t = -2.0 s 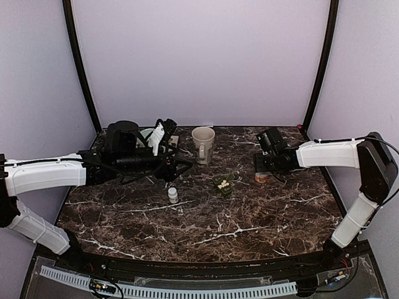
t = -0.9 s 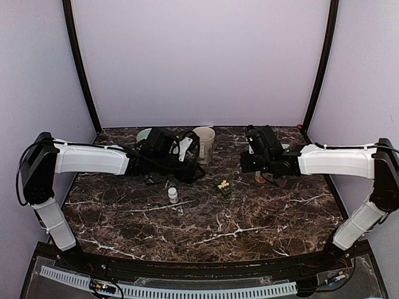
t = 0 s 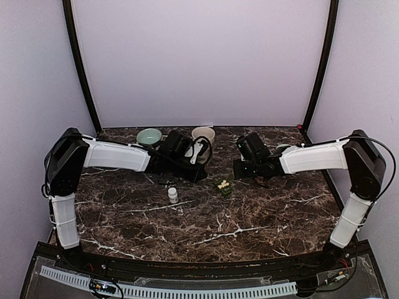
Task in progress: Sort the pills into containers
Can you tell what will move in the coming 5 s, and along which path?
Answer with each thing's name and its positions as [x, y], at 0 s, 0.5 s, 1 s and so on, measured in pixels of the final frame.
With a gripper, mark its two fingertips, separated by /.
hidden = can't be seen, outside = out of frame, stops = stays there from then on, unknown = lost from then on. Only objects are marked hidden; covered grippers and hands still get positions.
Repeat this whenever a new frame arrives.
robot's left gripper: [206, 176]/[206, 176] [211, 176]/[212, 176] [215, 177]/[215, 177] [215, 181]/[215, 181] [217, 178]/[217, 179] [217, 180]/[217, 180] [217, 180]/[217, 180] [217, 180]/[217, 180] [217, 179]/[217, 180] [210, 180]/[211, 180] [209, 183]/[209, 183]
robot's right gripper: [240, 167]/[240, 167] [241, 168]/[242, 168] [242, 169]/[242, 169] [242, 170]/[242, 170] [241, 172]/[241, 172] [240, 173]/[240, 173] [237, 173]/[237, 173] [238, 174]/[238, 174] [239, 174]/[239, 174] [238, 176]/[239, 176] [236, 178]/[236, 178]

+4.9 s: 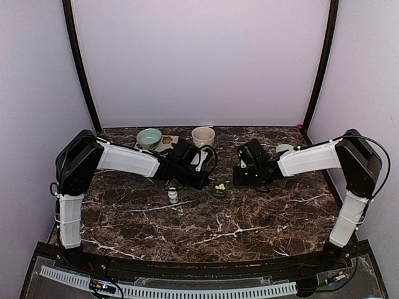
robot's left gripper: [209, 183]/[209, 183] [209, 183]/[210, 183] [209, 187]/[209, 187] [211, 189]/[211, 189] stops
robot's right gripper: [236, 178]/[236, 178] [235, 179]/[235, 179] [234, 179]/[234, 179] [234, 179]/[234, 179] [234, 181]/[234, 181] [232, 183]/[232, 183] [229, 181]/[229, 181] [226, 182]/[226, 182] [223, 182]/[223, 182] [219, 182]/[225, 182] [220, 183]/[228, 184]

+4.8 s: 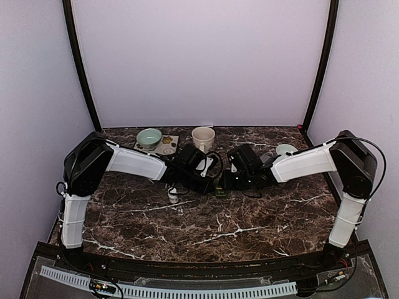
robot's left gripper: [213, 190]/[213, 190] [213, 191]/[213, 191] [213, 190]/[213, 191] [214, 191]/[214, 191] [214, 192]/[214, 192] [213, 192]/[213, 192] [212, 189]/[212, 189] [202, 178]/[202, 178] [201, 178]/[202, 178] [202, 179]/[202, 179] [198, 180]/[199, 180]
robot's right gripper: [220, 183]/[228, 183] [219, 185]/[229, 186] [219, 185]/[230, 187] [215, 187]/[228, 187] [214, 194]/[227, 193] [216, 194]/[228, 193] [219, 193]/[229, 191] [222, 193]/[232, 188] [219, 197]/[228, 192] [216, 201]/[225, 197] [214, 201]/[223, 196]

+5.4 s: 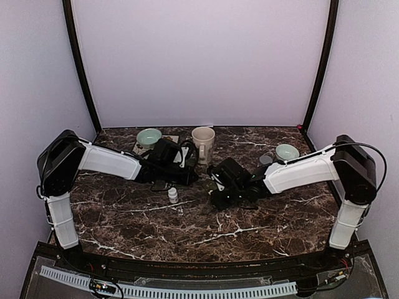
robot's left gripper: [197, 178]/[198, 178] [197, 178]/[198, 178] [197, 178]/[198, 178] [198, 178]/[198, 178] [198, 178]/[198, 178] [199, 179]/[199, 179] [199, 180]/[199, 180] [199, 180]/[200, 180] [200, 180]/[200, 180] [200, 180]/[200, 180] [202, 184]/[203, 184]
robot's right gripper: [212, 201]/[220, 196] [207, 204]/[215, 199] [206, 207]/[218, 200] [204, 205]/[219, 199] [204, 195]/[220, 190] [210, 189]/[223, 188] [206, 192]/[217, 193] [206, 195]/[216, 195] [207, 197]/[217, 197] [206, 196]/[214, 196] [204, 195]/[214, 196]

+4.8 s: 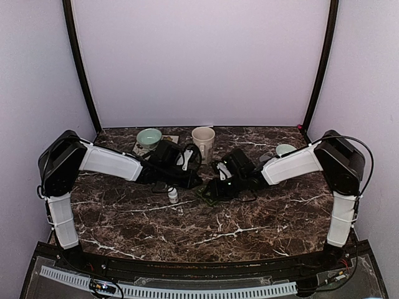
green pill organizer: [208, 196] [208, 196] [207, 197] [207, 197] [207, 198] [208, 198] [214, 195] [211, 181] [211, 172] [210, 170] [210, 169]
robot's left gripper: [201, 183]/[202, 183] [201, 187]/[201, 187] [200, 188]/[200, 188] [202, 189]/[202, 189] [201, 189]/[202, 189] [199, 178]/[200, 179] [196, 171]/[201, 172] [198, 169]/[202, 170] [200, 169]/[204, 169] [203, 170]/[205, 170] [204, 170]/[206, 169]
robot's right gripper: [204, 195]/[213, 196] [204, 196]/[214, 196] [205, 197]/[213, 197] [205, 198]/[212, 198] [204, 199]/[209, 199] [208, 202]/[213, 203] [212, 194]/[216, 197] [210, 180]/[213, 184] [210, 172]/[211, 176] [209, 167]/[210, 172] [208, 168]/[209, 173]

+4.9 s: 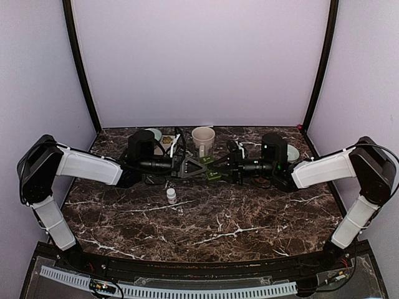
green pill organizer: [210, 169] [210, 169] [209, 170] [205, 172] [204, 174] [202, 178] [202, 179] [202, 178] [203, 180] [205, 181] [206, 178]
robot's left gripper: [204, 170]/[206, 169] [203, 169]/[204, 168] [203, 167]/[203, 166] [206, 174]/[207, 173] [203, 164]/[203, 162] [202, 163]/[201, 160] [201, 167]/[201, 165] [201, 167]/[201, 166] [202, 166]/[202, 165] [202, 167]/[203, 166] [202, 164]/[203, 163]
robot's right gripper: [208, 168]/[209, 173] [207, 167]/[208, 172] [208, 169]/[209, 173] [202, 172]/[203, 177] [202, 176]/[202, 180] [201, 180]/[202, 184] [200, 177]/[201, 182] [199, 176]/[200, 180] [198, 176]/[200, 182] [199, 178]/[202, 184] [202, 181]/[205, 187]

